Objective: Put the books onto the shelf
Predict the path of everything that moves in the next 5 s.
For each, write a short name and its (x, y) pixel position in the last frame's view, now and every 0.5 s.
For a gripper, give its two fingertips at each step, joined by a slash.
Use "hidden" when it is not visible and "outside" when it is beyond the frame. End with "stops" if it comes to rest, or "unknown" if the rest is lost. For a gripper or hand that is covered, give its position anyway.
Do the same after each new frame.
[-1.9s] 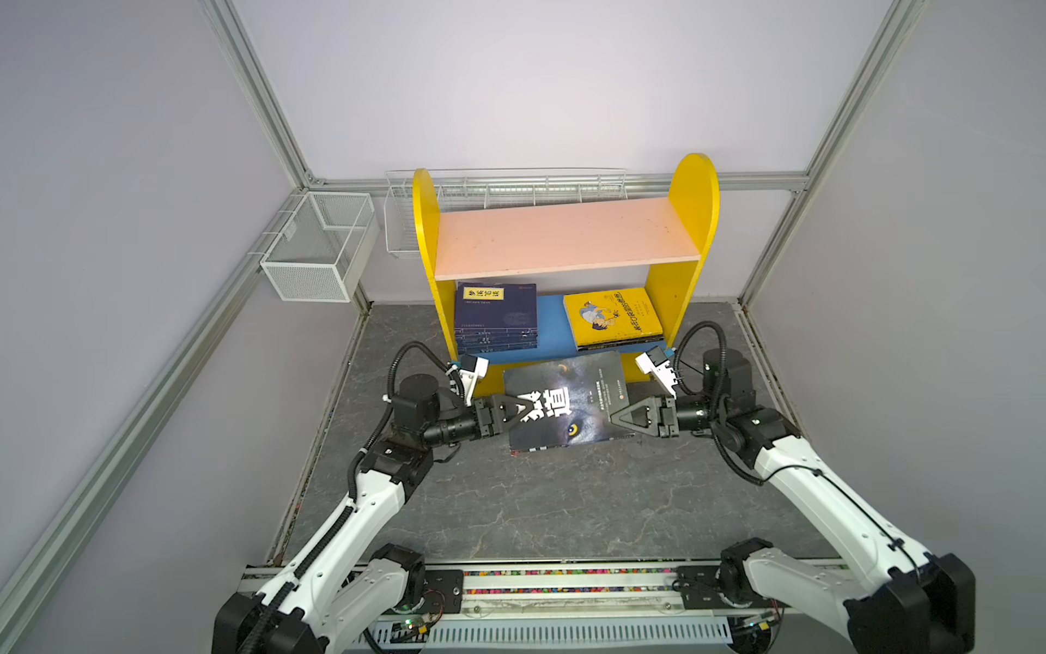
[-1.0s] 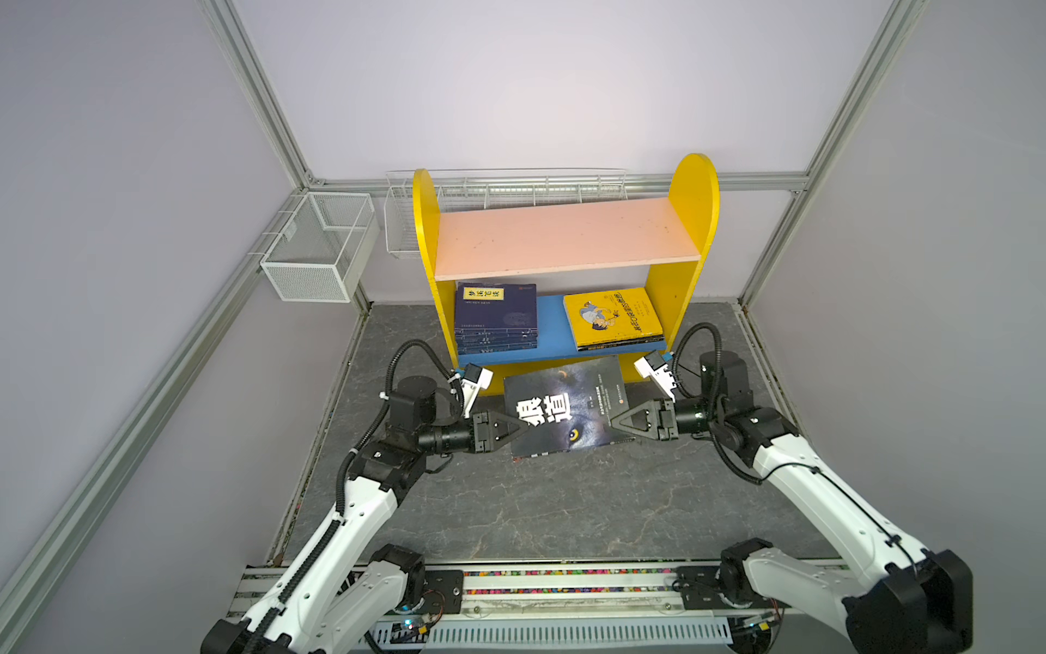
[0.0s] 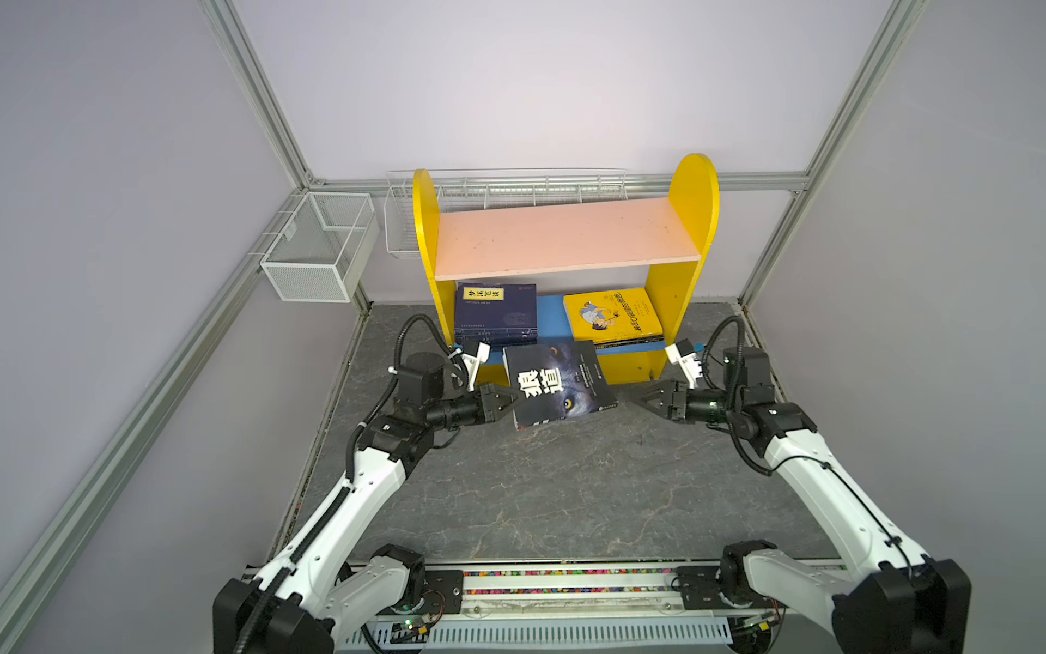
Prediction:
black wolf-cover book: (557, 383) (597, 328) (616, 310) (623, 306) (619, 311) (617, 313) (615, 314) (612, 314) (606, 315) (606, 313) (613, 307)
robot's left gripper: (520, 395)/(523, 395) (567, 333)/(570, 333) (587, 318)/(590, 317) (598, 316)/(600, 315) (588, 324)/(591, 323) (581, 324)/(584, 323) (584, 340)/(586, 339) (582, 342)/(584, 340) (577, 343)/(581, 340) (505, 351)/(527, 344) (482, 378)/(506, 370)
robot's right gripper: (630, 398)/(639, 402) (670, 402)/(685, 415) (671, 404)/(686, 417) (671, 406)/(686, 419) (656, 385)/(667, 396) (631, 349)/(639, 360) (620, 341)/(627, 351) (624, 333)/(625, 337) (618, 330)/(619, 333) stops

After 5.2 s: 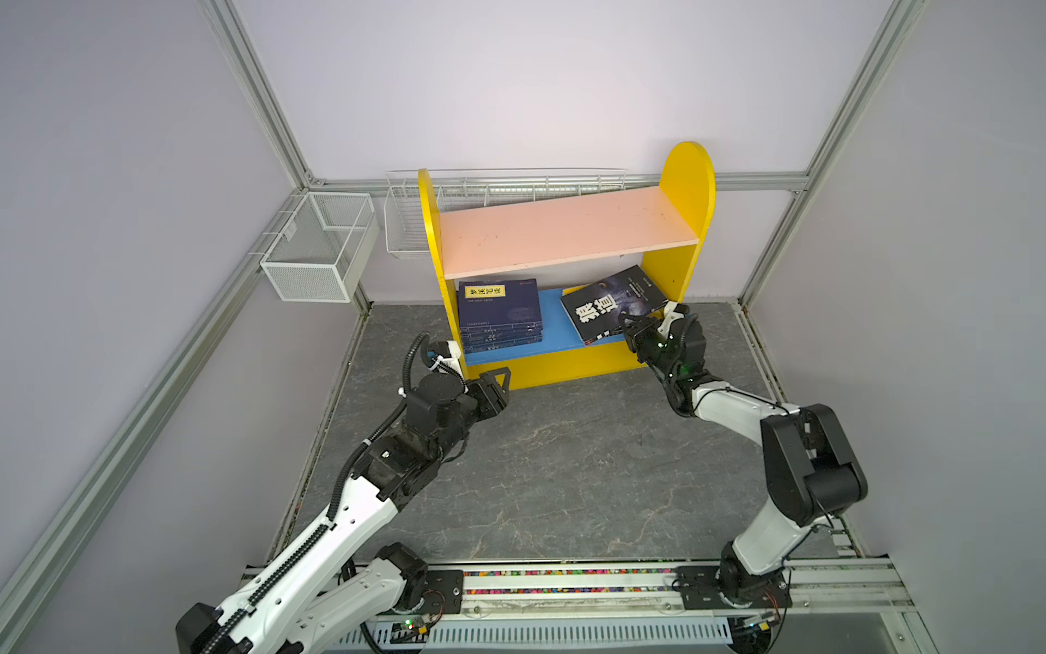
robot's left gripper: (483, 380)/(507, 371) (488, 382)/(512, 374) (488, 383)/(512, 374) (492, 383)/(515, 375) (488, 385)/(511, 376) (474, 394)/(498, 383) (468, 397)/(492, 385) (470, 398)/(493, 386) (473, 397)/(496, 385) (474, 397)/(497, 385) (460, 398)/(483, 386)
robot's right gripper: (621, 315)/(622, 319) (625, 304)/(626, 308) (618, 307)/(620, 317) (627, 289)/(636, 312) (621, 337)/(626, 341) (614, 339)/(618, 342) (613, 333)/(617, 336) (632, 331)/(635, 334) (633, 329)/(637, 332) (628, 320)/(632, 323) (645, 331)/(650, 334)

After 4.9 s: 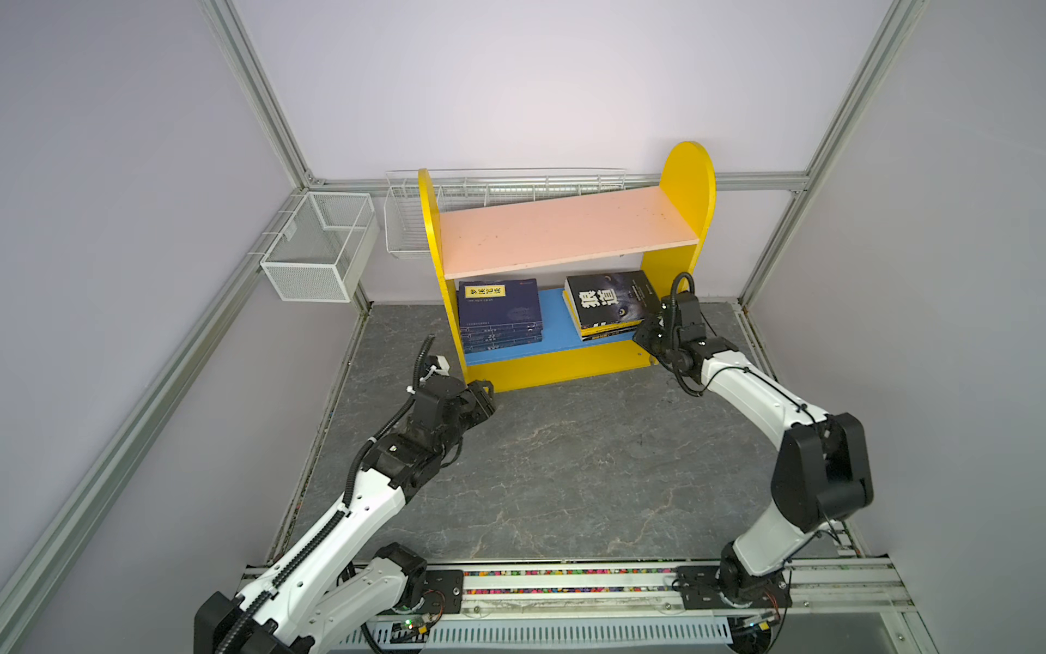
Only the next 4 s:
robot's left gripper: (467, 398)/(490, 385) (384, 401)/(416, 378) (361, 421)/(401, 398) (381, 398)/(421, 383) (386, 399)/(427, 387) (387, 389)/(428, 378) (387, 388)/(428, 378) (406, 383)/(409, 383) (387, 388)/(428, 378)
robot's right gripper: (638, 330)/(642, 333) (710, 364)/(730, 372) (709, 405)/(736, 411) (687, 389)/(723, 391) stops

